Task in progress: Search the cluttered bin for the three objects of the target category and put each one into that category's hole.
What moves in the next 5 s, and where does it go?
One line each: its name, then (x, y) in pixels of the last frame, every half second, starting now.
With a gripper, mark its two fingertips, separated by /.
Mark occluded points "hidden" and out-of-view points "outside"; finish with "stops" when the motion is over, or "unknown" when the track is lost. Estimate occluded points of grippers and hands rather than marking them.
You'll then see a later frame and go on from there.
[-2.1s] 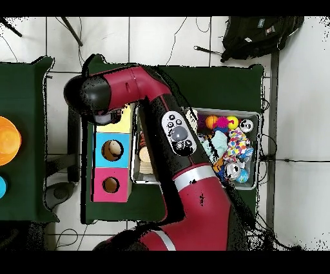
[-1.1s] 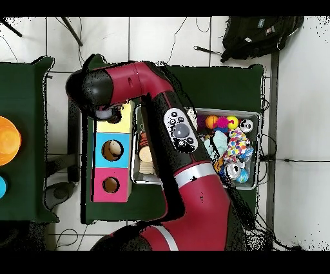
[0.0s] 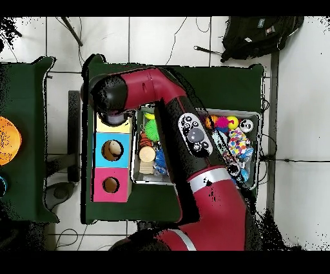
gripper: (117, 113)/(117, 113) (120, 122)/(120, 122) (115, 125)/(115, 125) (103, 127)/(103, 127) (92, 130)/(103, 127) (94, 129)/(105, 126) (100, 124)/(111, 121) (100, 120)/(111, 118) (101, 121)/(112, 118) (105, 118)/(116, 116) (105, 118)/(116, 116)

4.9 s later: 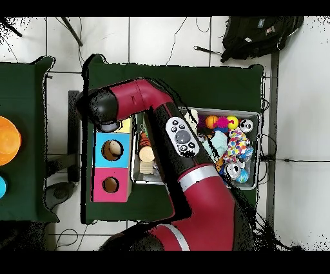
gripper: (105, 118)/(116, 116) (105, 118)/(116, 116) (109, 116)/(117, 114) (118, 112)/(118, 112) (118, 112)/(118, 112) (113, 112)/(124, 110) (115, 111)/(126, 110) (121, 115)/(131, 114) (125, 115)/(125, 115) (124, 118)/(124, 118) (122, 118)/(122, 118)

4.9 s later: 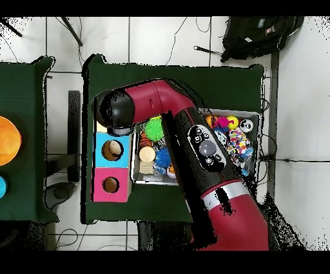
gripper: (123, 118)/(123, 118) (120, 120)/(120, 120) (114, 124)/(114, 124) (113, 122)/(113, 122) (113, 122)/(113, 122) (110, 123)/(110, 123) (101, 124)/(101, 124) (97, 115)/(97, 115) (102, 110)/(102, 110) (106, 108)/(106, 108) (107, 108)/(107, 108)

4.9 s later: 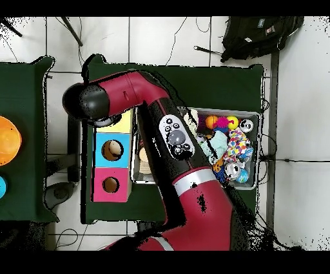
gripper: (107, 108)/(107, 108) (113, 106)/(113, 106) (120, 104)/(120, 104) (122, 106)/(122, 106) (120, 114)/(120, 114) (121, 122)/(121, 122) (120, 121)/(120, 121) (117, 122)/(117, 122) (113, 123)/(113, 123) (112, 121)/(112, 121) (112, 118)/(112, 118)

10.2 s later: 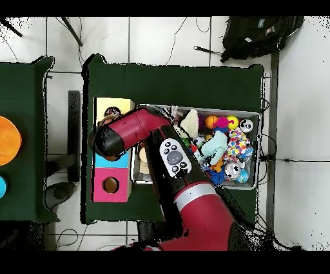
gripper: (116, 118)/(116, 118) (115, 117)/(117, 116) (112, 114)/(119, 112) (112, 114)/(119, 112) (112, 114)/(119, 112) (111, 115)/(120, 113) (111, 116)/(120, 114) (111, 116)/(120, 114) (111, 117)/(120, 115) (112, 118)/(121, 116) (118, 118)/(118, 118)

